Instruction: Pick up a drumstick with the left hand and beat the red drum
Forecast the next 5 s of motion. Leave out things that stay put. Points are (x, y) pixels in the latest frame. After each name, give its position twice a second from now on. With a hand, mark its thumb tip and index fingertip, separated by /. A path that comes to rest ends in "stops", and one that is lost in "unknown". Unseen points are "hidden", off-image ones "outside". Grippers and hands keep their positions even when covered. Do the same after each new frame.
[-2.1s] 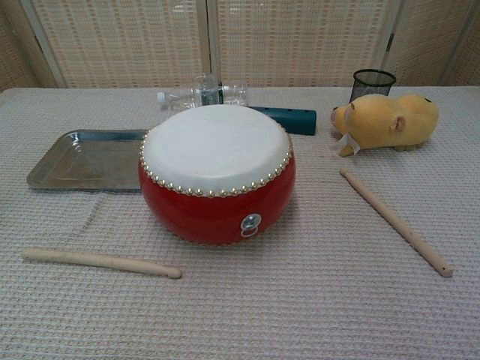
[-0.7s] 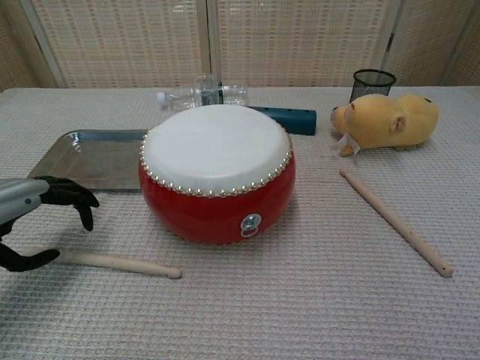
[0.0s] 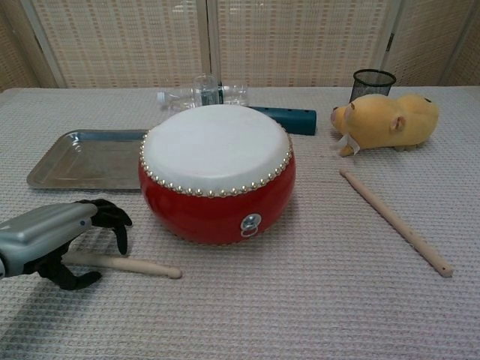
wooden drumstick: (102, 262) (102, 262) (92, 244) (73, 207) (57, 182) (56, 203) (66, 189) (75, 173) (82, 179) stops
left robot hand: (98, 275)/(123, 252) (109, 271)/(128, 256) (98, 253)/(115, 232) (72, 213)/(86, 181) (35, 166)/(43, 153) (15, 147)/(53, 155) (59, 146)/(70, 146) (107, 150)/(93, 138) (112, 157)/(100, 144) (118, 174)/(104, 155) (132, 188)/(115, 166)

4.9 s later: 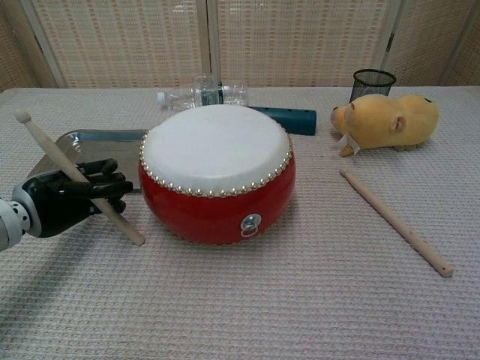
wooden drumstick: (83, 182) (88, 184) (86, 184) (87, 183) (88, 169) (72, 137) (86, 97) (134, 115) (143, 112) (142, 114) (143, 109)
left robot hand: (130, 186)/(113, 164) (140, 194)/(121, 173) (145, 206)/(125, 183) (152, 220)/(130, 195) (144, 216)/(123, 196) (119, 190)/(104, 174) (104, 147)/(97, 129) (117, 122)/(122, 105) (120, 118)/(126, 97) (118, 120)/(125, 100) (119, 116)/(126, 96)

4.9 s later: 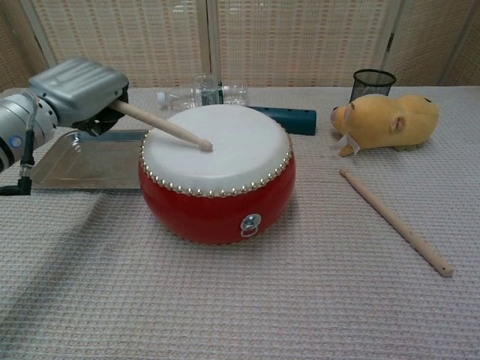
wooden drumstick: (142, 115) (149, 83) (152, 90) (153, 84) (153, 83) (150, 108) (149, 106) (148, 112) (154, 94) (146, 92) (136, 81)
left robot hand: (117, 119)/(125, 100) (127, 103)/(129, 79) (127, 103)/(132, 81) (127, 96)/(133, 73) (128, 94)/(133, 72) (125, 107)/(133, 90) (123, 112)/(131, 92) (122, 116)/(131, 97) (127, 107)/(133, 84) (122, 108)/(127, 85) (115, 101)/(118, 77)

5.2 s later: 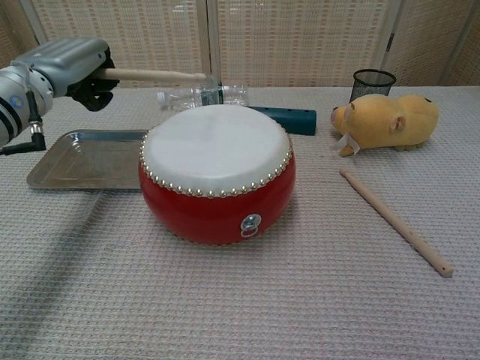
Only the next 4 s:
wooden drumstick: (132, 75) (95, 86) (116, 114) (129, 122) (135, 133) hidden hidden (145, 149) (141, 155)
left robot hand: (111, 96)/(114, 72) (71, 105)/(75, 83) (86, 128)/(93, 109) (95, 138)/(105, 131) (99, 144)/(121, 118) (96, 147)/(124, 103) (90, 148)/(118, 96) (56, 135)/(81, 82) (10, 113)/(34, 67)

